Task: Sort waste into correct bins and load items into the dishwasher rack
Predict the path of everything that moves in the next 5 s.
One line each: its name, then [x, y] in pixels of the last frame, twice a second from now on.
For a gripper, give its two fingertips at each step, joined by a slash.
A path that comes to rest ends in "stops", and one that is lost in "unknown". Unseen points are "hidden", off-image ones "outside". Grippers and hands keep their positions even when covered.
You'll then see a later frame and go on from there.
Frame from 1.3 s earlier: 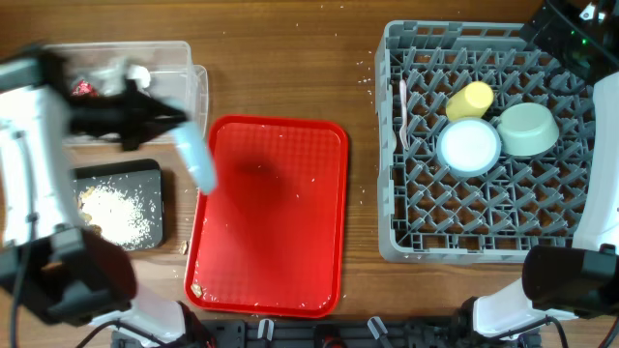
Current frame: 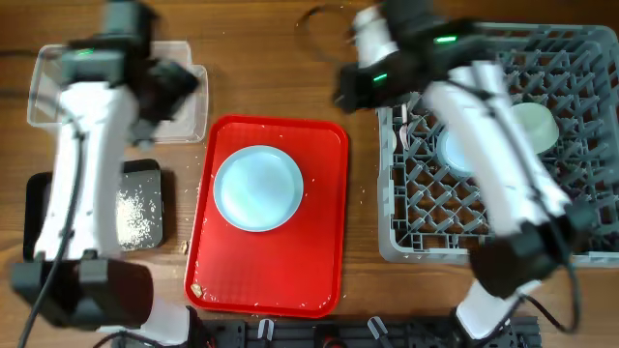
light blue plate: [258, 189] [258, 189] [256, 190] [260, 187] [305, 122] [443, 43] [440, 60] [443, 68] stops
robot's left gripper: [155, 137]/[190, 95] [66, 186]/[84, 133] [59, 190]/[75, 137] stops
robot's right gripper: [332, 102]/[360, 97] [286, 175]/[304, 162] [292, 165]/[293, 165] [296, 166]/[297, 166] [351, 99]/[352, 99] [500, 44]/[501, 44] [490, 67]/[490, 67] [417, 65]/[472, 73] [440, 139]/[505, 149] [454, 137]/[519, 148] [434, 142]/[489, 133]

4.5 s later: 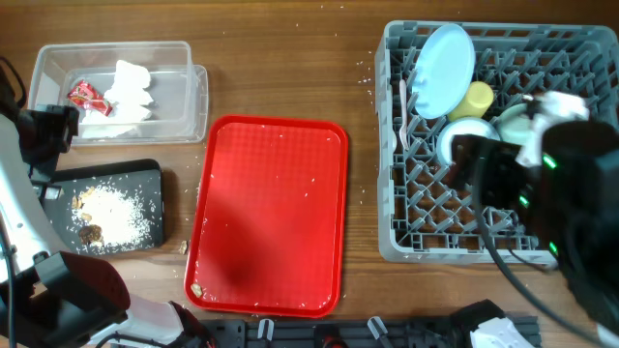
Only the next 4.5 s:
robot's left gripper: [59, 191]/[76, 138] [59, 191]/[76, 138] [59, 191]/[76, 138] [59, 191]/[76, 138] [60, 191]/[76, 138] [100, 170]/[127, 121] [138, 184]/[181, 164] [163, 186]/[211, 182] stops
robot's right gripper: [454, 137]/[519, 148] [434, 142]/[489, 133] [439, 172]/[492, 163] [443, 177]/[493, 176] stops

